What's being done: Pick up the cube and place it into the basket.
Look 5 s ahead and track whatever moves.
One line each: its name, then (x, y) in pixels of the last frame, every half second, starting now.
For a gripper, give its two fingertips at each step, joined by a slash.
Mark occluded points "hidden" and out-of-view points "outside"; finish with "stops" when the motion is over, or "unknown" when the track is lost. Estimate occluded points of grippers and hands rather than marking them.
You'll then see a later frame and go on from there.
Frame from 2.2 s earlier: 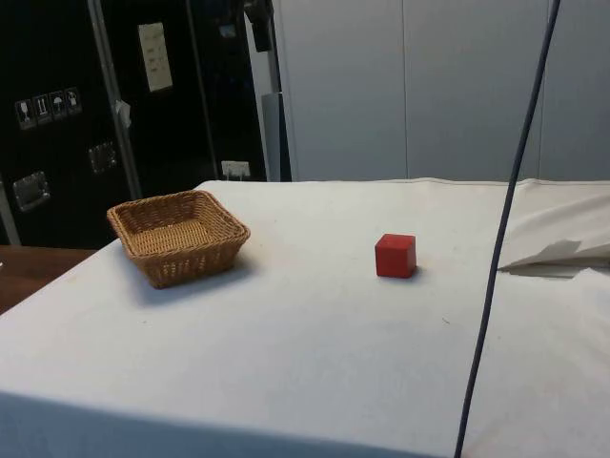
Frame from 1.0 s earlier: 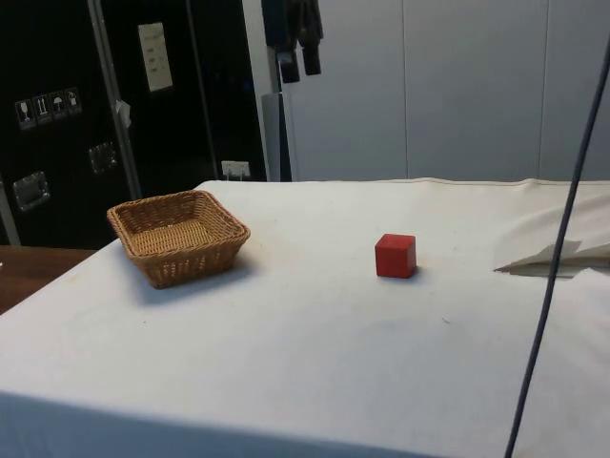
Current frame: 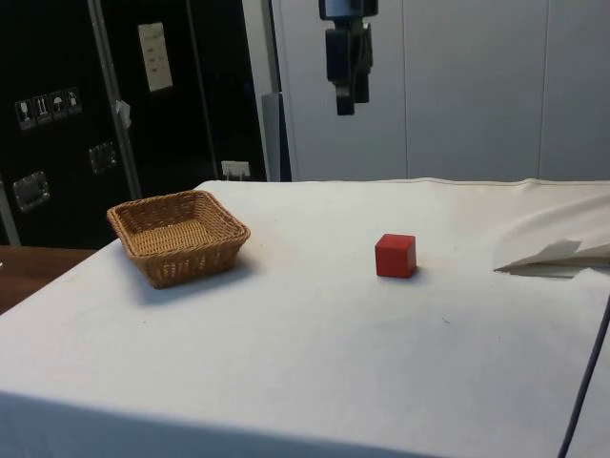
black two-finger gripper: (346, 114)/(361, 101) (358, 144)/(373, 128) (371, 174)/(384, 155) (381, 203)/(394, 181) (387, 229)/(401, 204) (388, 244)/(403, 218) (387, 257)/(403, 230) (388, 259)/(405, 231) (387, 261)/(404, 234) (387, 263)/(404, 236) (388, 264)/(403, 240)

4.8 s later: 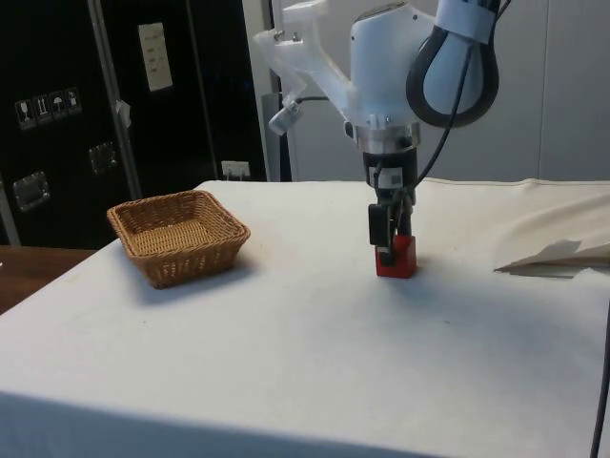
red cube: (396, 256) (397, 253) (378, 233) (359, 214) (339, 195) (311, 171) (282, 150) (251, 131) (212, 131) (184, 143) (169, 162)
black two-finger gripper: (387, 264)/(404, 238) (390, 264)/(400, 244) (370, 244)/(382, 225) (351, 224)/(364, 205) (332, 204)/(346, 186) (304, 180)/(319, 164) (273, 159)/(290, 143) (241, 139)/(259, 125) (200, 139)/(223, 125) (172, 151)/(195, 137) (157, 170)/(180, 154)

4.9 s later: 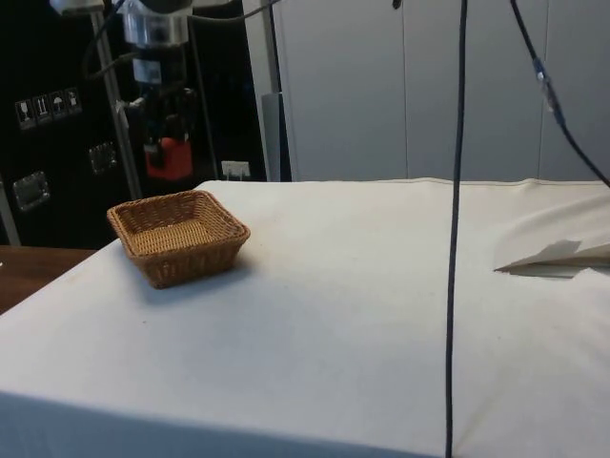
red cube: (169, 158) (170, 177) (163, 196) (169, 212) (172, 223) (173, 229) stops
black two-finger gripper: (156, 166)/(180, 151) (158, 184)/(180, 169) (151, 204)/(174, 188) (158, 222)/(180, 205) (159, 233)/(181, 215) (161, 238)/(183, 219) (156, 238)/(188, 217) (151, 231)/(186, 211) (157, 216)/(193, 199) (166, 201)/(202, 185) (176, 187)/(213, 174)

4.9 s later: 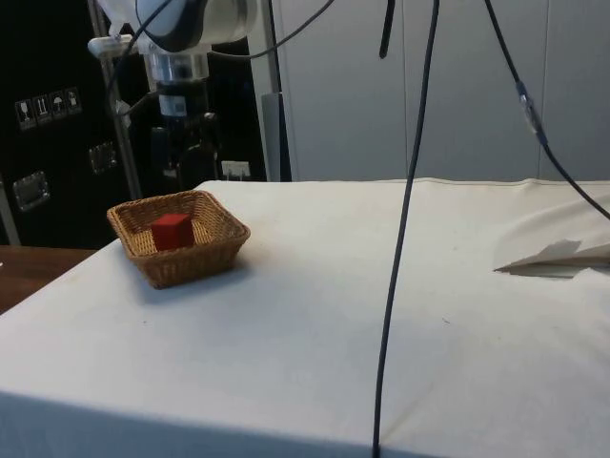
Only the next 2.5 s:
black two-finger gripper: (173, 188)/(210, 175) (189, 183)/(225, 170) (206, 177)/(241, 164) (223, 172)/(256, 159) (238, 169)/(269, 158) (248, 167)/(276, 157)

